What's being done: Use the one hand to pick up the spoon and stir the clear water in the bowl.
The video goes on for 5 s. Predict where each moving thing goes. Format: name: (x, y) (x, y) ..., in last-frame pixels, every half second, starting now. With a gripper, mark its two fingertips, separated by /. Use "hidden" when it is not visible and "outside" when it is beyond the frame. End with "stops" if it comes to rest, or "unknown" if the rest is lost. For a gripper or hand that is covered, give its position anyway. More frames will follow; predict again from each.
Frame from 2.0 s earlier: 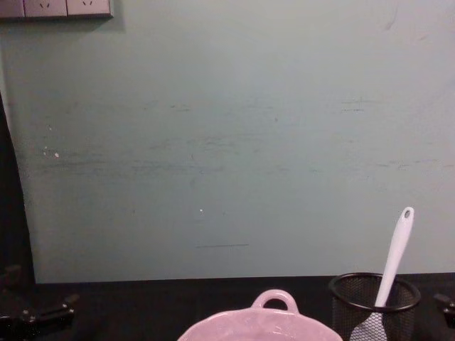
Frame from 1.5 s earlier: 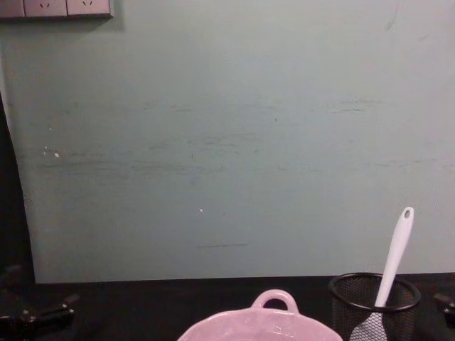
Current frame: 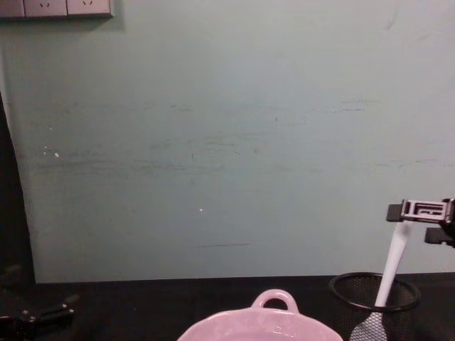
white silicone spatula: (380, 303) (380, 303) (380, 303) (382, 303) (386, 280) (385, 224) (357, 166) (293, 246) (260, 266) (267, 274) (266, 283)
black mesh holder: (373, 325) (373, 325) (373, 325) (376, 325) (381, 326) (385, 326) stops
robot's right gripper: (392, 213)/(430, 233) (376, 219)/(415, 237) (380, 221)/(411, 235) (390, 225)/(403, 231) (390, 211)/(396, 213) (381, 142)/(387, 143) (359, 87)/(365, 88) (285, 165)/(291, 165) (247, 186)/(253, 184) (228, 199)/(234, 196) (250, 202)/(256, 198)

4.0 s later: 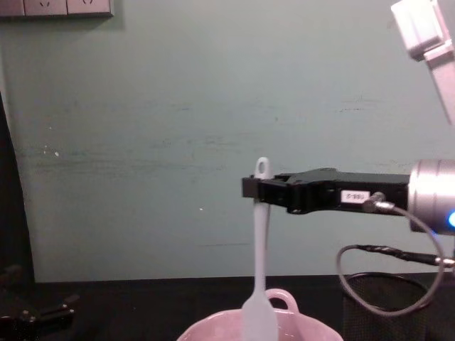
white silicone spatula: (260, 266) (267, 274) (266, 283) (239, 300) (228, 278) (277, 274) (258, 292) (217, 292) (235, 280) (270, 271) (267, 285)
robot's right gripper: (247, 186)/(253, 184) (228, 199)/(234, 196) (250, 202)/(256, 198) (224, 209)/(230, 206) (214, 199)/(220, 197) (254, 197)/(260, 193) (249, 201)/(255, 198) (193, 205)/(200, 202) (212, 197)/(220, 194) (253, 194)/(260, 191) (245, 198)/(252, 194)

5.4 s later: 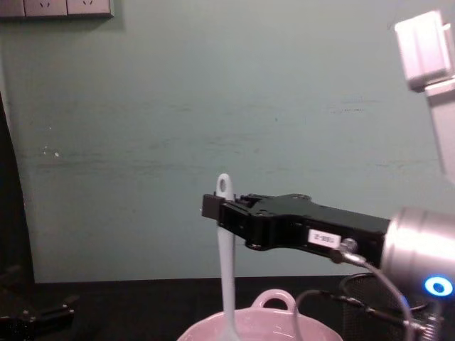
white silicone spatula: (228, 295) (251, 285) (273, 275) (274, 274) (242, 284) (241, 281) (279, 271) (310, 270) (325, 273) (303, 280) (264, 290)
robot's right gripper: (207, 203)/(215, 200) (209, 192)/(217, 189) (249, 184)/(256, 181) (257, 191)/(264, 189) (218, 202)/(225, 200) (215, 197)/(222, 195) (256, 189)/(263, 186) (288, 185)/(295, 182) (315, 192)/(320, 188) (291, 195)/(295, 190) (258, 210)/(263, 205)

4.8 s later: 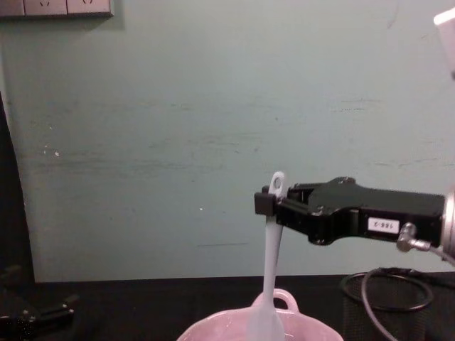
white silicone spatula: (269, 281) (256, 303) (237, 297) (264, 281) (290, 288) (289, 312) (262, 323) (237, 313) (230, 293) (252, 276) (272, 278)
robot's right gripper: (260, 200)/(265, 196) (253, 222)/(258, 217) (217, 220)/(223, 216) (242, 203)/(248, 199) (267, 210)/(273, 205) (267, 227)/(272, 221) (235, 244)/(239, 239) (200, 236)/(205, 232) (204, 212)/(210, 210) (230, 197)/(236, 194) (245, 198)/(251, 195)

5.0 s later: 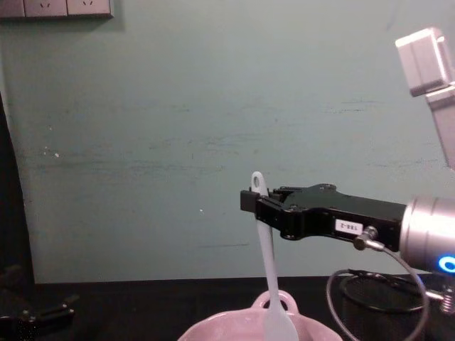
white silicone spatula: (272, 278) (242, 295) (219, 291) (247, 276) (273, 243) (307, 188) (361, 188) (387, 212) (393, 247) (391, 272) (390, 283)
robot's right gripper: (245, 198)/(251, 195) (220, 211)/(226, 208) (196, 208)/(202, 204) (220, 198)/(227, 194) (249, 171)/(256, 169) (298, 98)/(304, 98) (360, 103)/(365, 105) (392, 124)/(397, 126) (391, 164)/(396, 166) (387, 190)/(392, 192) (385, 203)/(389, 205)

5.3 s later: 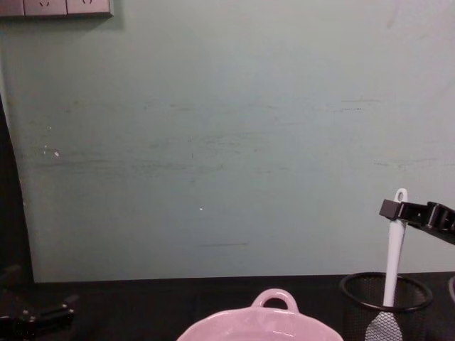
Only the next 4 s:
robot's right gripper: (385, 207)/(390, 210) (378, 203)/(392, 210) (371, 201)/(398, 213) (370, 206)/(401, 219) (374, 241)/(410, 229) (404, 244)/(442, 221) outside outside outside

